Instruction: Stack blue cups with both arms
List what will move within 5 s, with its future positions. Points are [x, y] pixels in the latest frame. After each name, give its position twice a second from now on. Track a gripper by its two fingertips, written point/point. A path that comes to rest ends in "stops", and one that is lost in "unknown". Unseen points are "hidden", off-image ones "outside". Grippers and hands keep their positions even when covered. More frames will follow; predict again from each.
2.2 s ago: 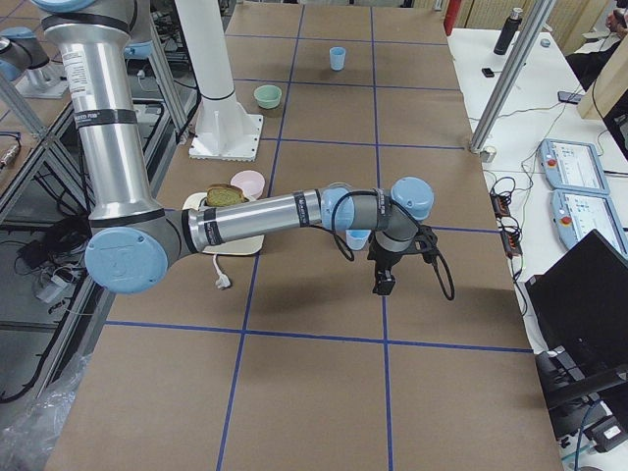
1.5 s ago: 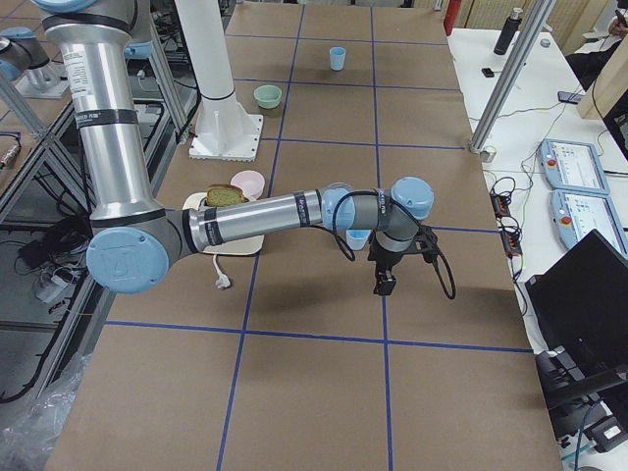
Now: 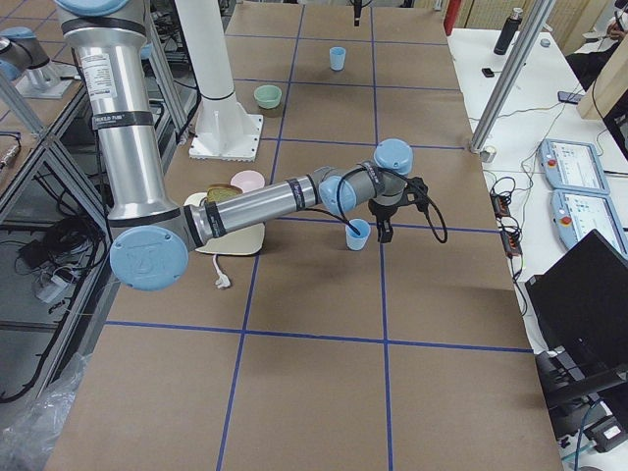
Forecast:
light blue cup: [338, 59] [338, 59] [338, 59] [338, 59] [338, 59] [338, 59] [338, 59] [338, 59] [344, 66] [352, 73] [358, 81]
robot's left gripper: [354, 20]/[354, 27] [339, 31]/[338, 37] [332, 39]/[331, 46] [333, 43]/[333, 49] [337, 47]/[337, 52] [336, 49]/[336, 53] [335, 51]/[334, 54] [334, 53]/[334, 53] [336, 52]/[336, 52] [353, 57]/[353, 57] [353, 78]/[353, 78]
robot's right gripper: [376, 216]/[381, 239] [369, 213]/[375, 236] [364, 212]/[371, 234] [363, 213]/[370, 234] [363, 213]/[370, 234] [363, 213]/[370, 234] [363, 213]/[370, 234] [363, 213]/[370, 234] [362, 215]/[369, 235] [359, 222]/[367, 241] [356, 226]/[365, 244]

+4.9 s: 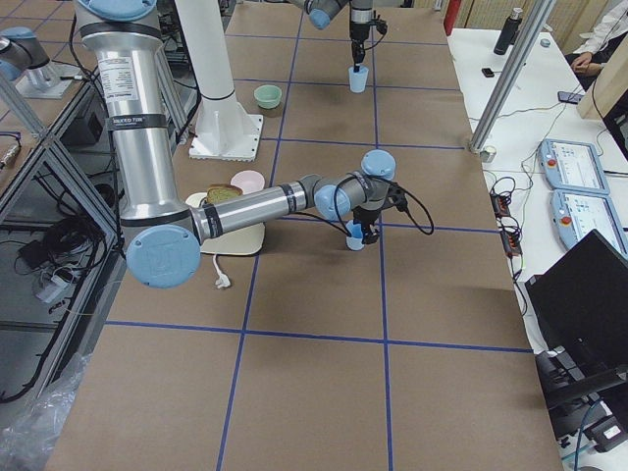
light blue cup: [357, 235] [357, 235] [357, 235] [356, 235] [365, 224] [373, 213] [382, 195] [388, 173] [382, 149] [367, 123] [356, 110]
light blue cup: [358, 80] [356, 90] [354, 101] [352, 112] [349, 118] [346, 124] [344, 129] stops
robot's left gripper: [354, 73]/[354, 73] [352, 87]/[352, 87] [349, 97]/[349, 98] [348, 105]/[348, 105] [347, 107]/[347, 107] [343, 114]/[343, 114] [340, 122]/[340, 122] [339, 124]/[339, 124] [343, 111]/[344, 118] [351, 82]/[352, 92] [360, 66]/[359, 77]
robot's right gripper: [356, 224]/[365, 242] [356, 231]/[364, 248] [355, 235]/[361, 248] [358, 236]/[361, 242] [360, 240]/[361, 241] [373, 226]/[373, 226] [388, 197]/[389, 198] [393, 178]/[393, 178] [387, 150]/[387, 150] [370, 123]/[370, 124] [354, 109]/[354, 110]

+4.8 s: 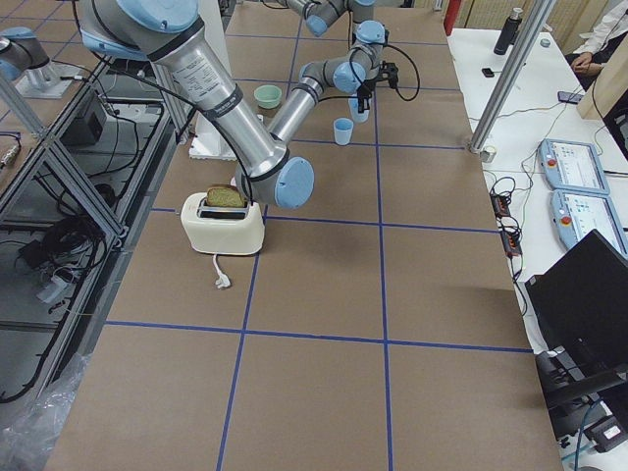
light blue cup: [359, 109] [353, 111] [347, 113] [341, 115] [341, 116] [343, 126] stops
robot's left gripper: [358, 71]/[357, 82] [361, 64]/[360, 76] [360, 64]/[359, 76] [360, 64]/[359, 76] [360, 64]/[359, 76] [360, 64]/[359, 76] [362, 62]/[361, 73] [371, 49]/[368, 60] [378, 25]/[374, 36] outside/[378, 9] outside
robot's right gripper: [361, 113]/[361, 113] [349, 112]/[349, 113] [343, 117]/[343, 117] [342, 118]/[342, 119] [342, 119]/[342, 120] [342, 118]/[342, 121] [345, 113]/[348, 126] [371, 122]/[377, 140] [397, 141]/[406, 159] [415, 172]/[420, 195] [413, 229]/[419, 256]

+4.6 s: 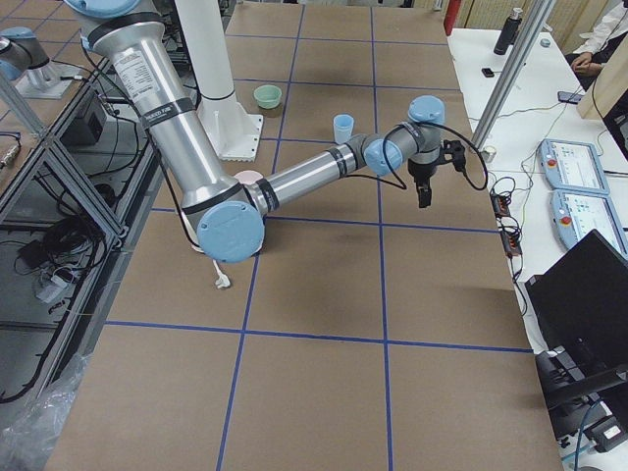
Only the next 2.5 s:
robot's left gripper: outside/[377, 4] outside outside stops
robot's right gripper: [418, 185]/[423, 209] [409, 245]/[414, 275] [385, 292]/[388, 327] [357, 307]/[357, 342] [348, 307]/[347, 342] [348, 306]/[346, 341]

